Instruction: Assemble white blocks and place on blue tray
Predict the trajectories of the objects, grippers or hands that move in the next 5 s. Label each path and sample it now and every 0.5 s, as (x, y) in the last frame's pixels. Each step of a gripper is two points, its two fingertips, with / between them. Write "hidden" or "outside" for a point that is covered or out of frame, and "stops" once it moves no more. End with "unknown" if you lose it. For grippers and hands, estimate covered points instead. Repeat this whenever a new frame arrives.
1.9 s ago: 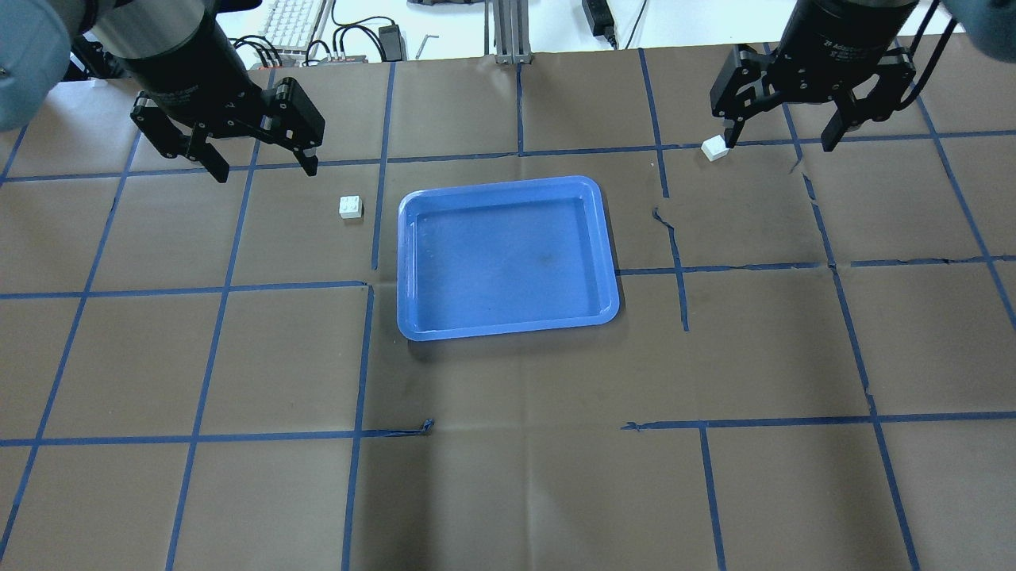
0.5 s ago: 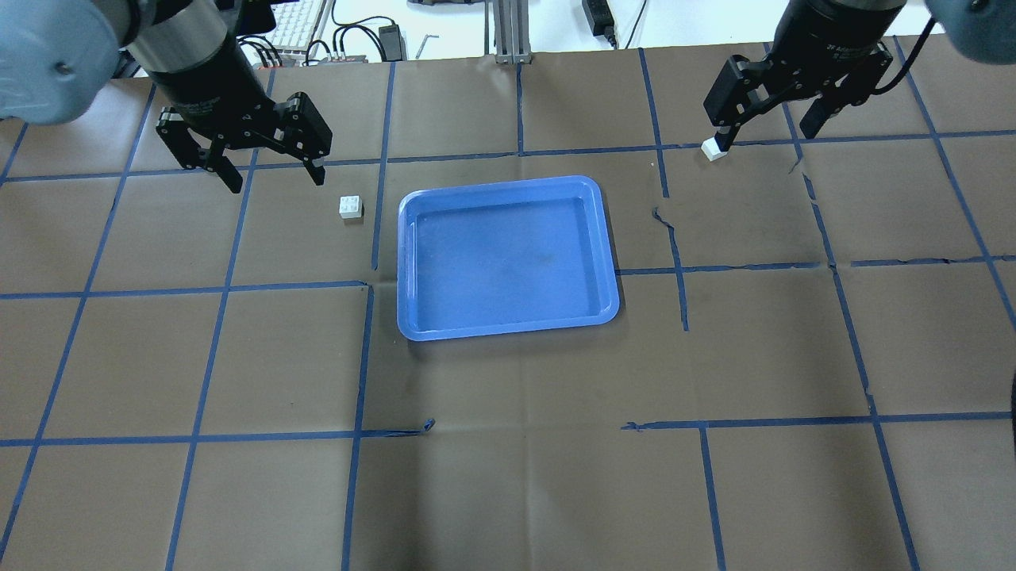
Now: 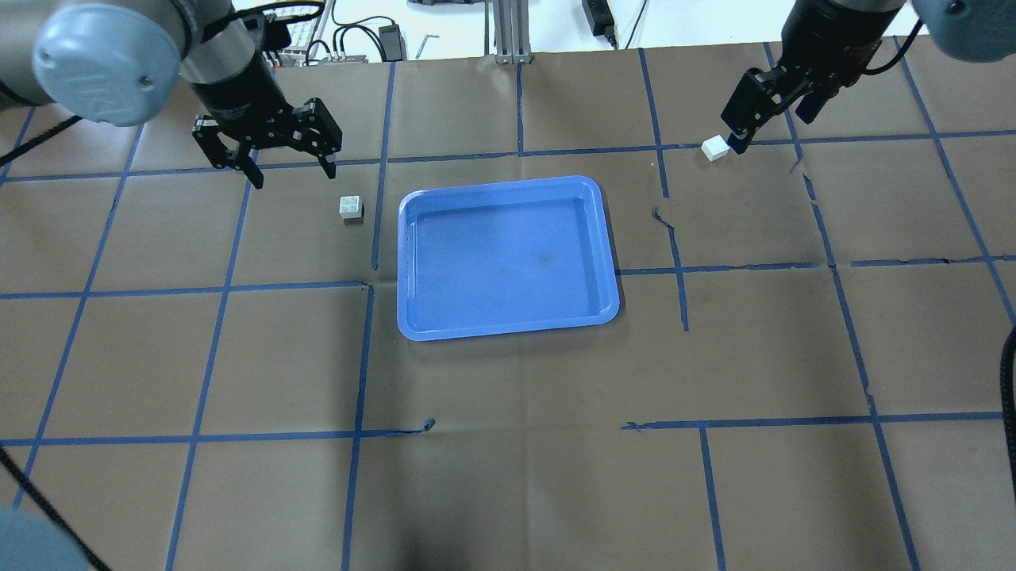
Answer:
white block: (351, 208) (351, 208) (351, 208) (350, 206) (348, 201) (351, 194) (404, 204) (470, 236) (480, 248) (497, 259) (500, 263)
white block: (714, 147) (714, 147) (714, 147) (714, 147) (714, 147) (714, 147) (714, 147) (714, 147) (714, 147) (717, 140) (725, 117)
robot's left gripper: (281, 181)/(340, 172) (306, 187)/(359, 179) (322, 209)/(371, 202) (334, 213)/(368, 209) (338, 201)/(357, 199) (355, 193)/(376, 191) (421, 211)/(443, 209) (464, 237)/(484, 244) (472, 244)/(482, 261) (494, 252)/(496, 271) (496, 249)/(498, 280)
robot's right gripper: (745, 147)/(795, 112) (767, 136)/(784, 85) (772, 121)/(761, 71) (757, 110)/(731, 67) (747, 135)/(720, 96) (737, 162)/(710, 125) (733, 162)/(706, 125) (726, 159)/(706, 132) (722, 159)/(706, 137) (724, 149)/(714, 134) (730, 127)/(722, 111)

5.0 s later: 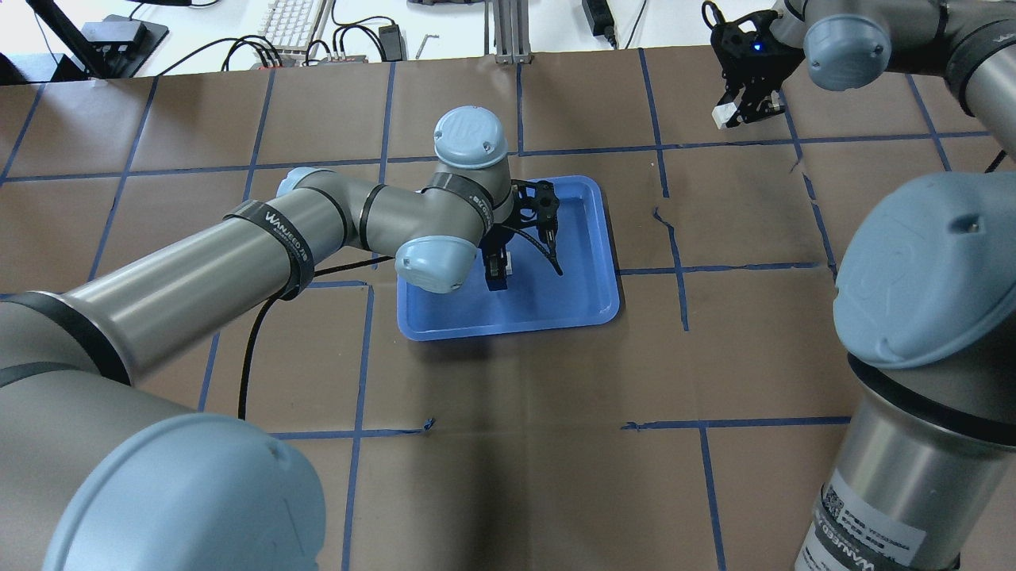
white block: (726, 114) (712, 142) (673, 171) (579, 207) (538, 237) (534, 252) (526, 260) stops
robot's left gripper: (496, 246)/(498, 280) (479, 206)/(486, 257) (406, 174)/(428, 227) (305, 159)/(363, 193) (246, 173)/(322, 180) (230, 169)/(309, 170) stops
robot's right gripper: (730, 126)/(722, 110) (727, 142)/(723, 124) (679, 184)/(678, 165) (581, 218)/(582, 198) (539, 247)/(538, 228) (535, 264)/(533, 245) (526, 271)/(524, 252) stops

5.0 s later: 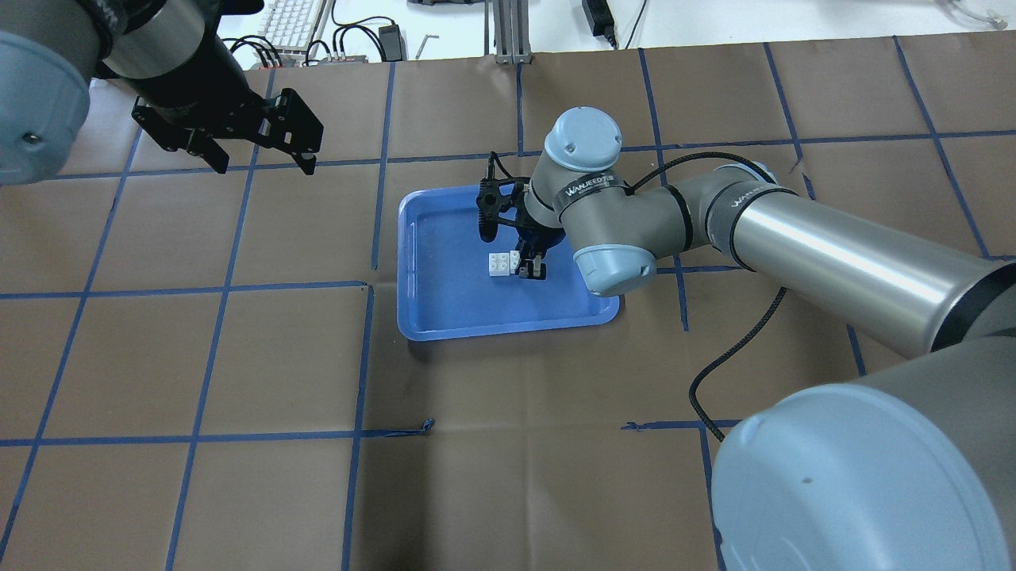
robot's right gripper: (520, 272)/(520, 254) (519, 273)/(519, 254) (519, 273)/(519, 255) (518, 275)/(518, 253) (518, 275)/(518, 253) (518, 278)/(518, 252) (517, 275)/(525, 230) (543, 249)/(567, 202) (587, 225)/(624, 183) (641, 197)/(697, 170) (710, 177)/(788, 164)

